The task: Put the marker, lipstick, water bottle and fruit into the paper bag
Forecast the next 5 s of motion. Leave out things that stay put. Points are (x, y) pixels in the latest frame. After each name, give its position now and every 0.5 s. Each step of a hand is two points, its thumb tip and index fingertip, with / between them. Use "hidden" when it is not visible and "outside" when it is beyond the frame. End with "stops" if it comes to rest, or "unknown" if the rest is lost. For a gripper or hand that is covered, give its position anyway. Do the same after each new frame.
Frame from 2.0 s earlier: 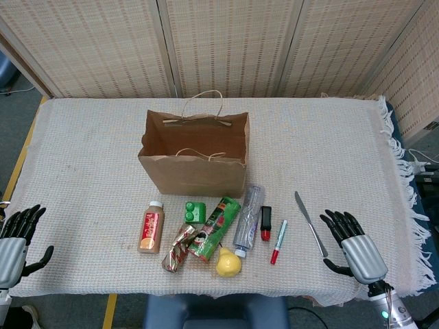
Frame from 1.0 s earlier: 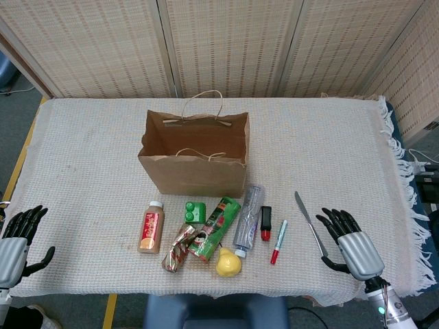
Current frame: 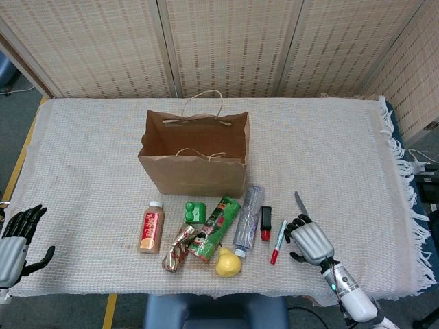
red-capped marker: (279, 242) (279, 242) (277, 242) (278, 243) (282, 242) (279, 232) (260, 200) (230, 155) hidden hidden hidden
right robot hand: (291, 254)/(288, 241) (286, 245)/(282, 232) (281, 244)/(274, 231) (279, 245)/(273, 234) (282, 245)/(277, 236) (279, 235)/(276, 226) (260, 204)/(259, 194) (230, 160)/(229, 149) (215, 143)/(208, 109) (222, 155)/(212, 106) (266, 195)/(249, 151)

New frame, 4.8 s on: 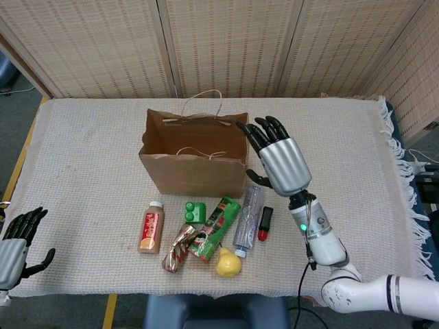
black and red lipstick: (265, 223) (265, 223) (265, 223) (265, 224) (265, 229) (265, 230) (265, 230) (270, 234) (264, 216) (254, 182) (223, 140)
right robot hand: (248, 171)/(237, 123) (293, 231)/(266, 192) (292, 244)/(263, 210) (287, 243)/(257, 210) (296, 253)/(265, 218) (290, 248)/(263, 218) (283, 246)/(259, 220) (278, 240)/(264, 225) (272, 221)/(263, 208) (264, 189)/(259, 174) (231, 148)/(228, 132)

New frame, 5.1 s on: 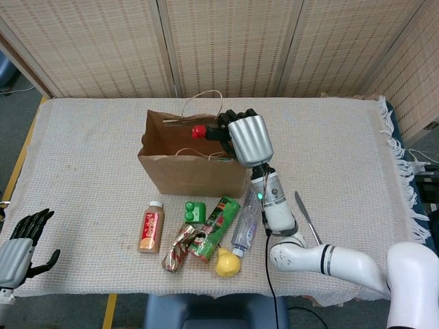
clear water bottle: (248, 219) (248, 219) (248, 219) (248, 219) (248, 219) (248, 219) (252, 217) (256, 219) (255, 186) (223, 156) (202, 141)
yellow pear: (228, 263) (228, 263) (228, 263) (228, 263) (228, 263) (228, 263) (231, 262) (230, 263) (235, 258) stops
right robot hand: (224, 142)/(221, 125) (210, 150)/(202, 99) (250, 179)/(235, 130) (275, 224)/(247, 187) (282, 249)/(247, 221) (269, 243)/(237, 220) (259, 235)/(239, 217) (261, 233)/(241, 216) (254, 200)/(244, 180) (222, 174)/(216, 146) (200, 160)/(196, 120)

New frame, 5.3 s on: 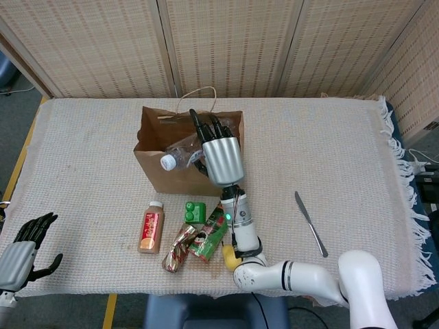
yellow pear: (235, 258) (235, 258) (235, 258) (235, 258) (235, 258) (236, 258) (235, 239) (233, 215) (237, 135) (212, 136) (217, 151)
right robot hand: (196, 162)/(191, 110) (199, 161)/(195, 111) (245, 220)/(227, 177) (262, 273)/(229, 239) (256, 279)/(223, 249) (249, 275)/(221, 249) (240, 255)/(220, 229) (230, 231)/(219, 204) (228, 149)/(227, 118) (208, 152)/(202, 120) (223, 160)/(218, 107)

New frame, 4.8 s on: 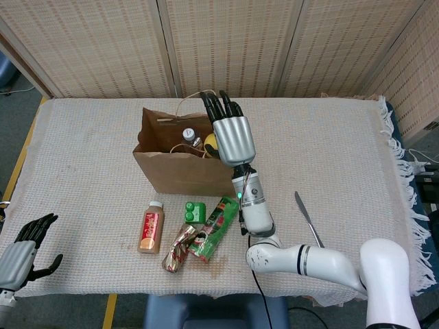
yellow pear: (215, 143) (219, 162) (219, 162) (219, 162) (219, 162) (219, 162) (219, 162) (219, 161) (219, 159) (220, 154) (220, 154)
gold and red foil snack packet: (179, 248) (179, 248) (179, 248) (179, 248) (179, 248) (179, 247) (180, 241) (178, 231) (174, 225) (172, 219) (171, 217)
green toy block: (195, 212) (195, 212) (195, 212) (195, 212) (195, 212) (195, 212) (195, 209) (195, 203) (196, 202) stops
left robot hand: (61, 255)/(58, 216) (60, 255)/(57, 216) (66, 258)/(64, 219) (85, 272)/(102, 239) (129, 286)/(153, 260) (157, 279)/(184, 259) (174, 269)/(200, 249) (178, 255)/(201, 236) (173, 244)/(193, 222) (173, 236)/(189, 215) (169, 232)/(178, 218)
right robot hand: (206, 146)/(202, 93) (248, 180)/(243, 128) (318, 237)/(323, 192) (314, 244)/(318, 197) (312, 242)/(317, 195) (312, 241)/(319, 192) (314, 239)/(322, 190) (313, 239)/(321, 191) stops

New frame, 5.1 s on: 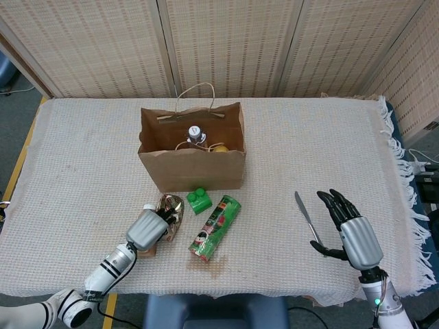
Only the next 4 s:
clear water bottle: (197, 142) (197, 142) (197, 142) (197, 142) (197, 142) (197, 142) hidden (202, 151) (197, 151)
gold and red foil snack packet: (170, 217) (152, 216) (122, 192) (103, 152) (126, 129) (172, 133) (199, 125) (218, 152) (219, 152)
left robot hand: (168, 231)/(176, 219) (150, 229)/(156, 215) (119, 201)/(124, 187) (97, 158)/(102, 146) (119, 134)/(126, 123) (171, 137)/(177, 127) (191, 146)/(197, 106) (156, 158)/(158, 118) (96, 197)/(94, 160)

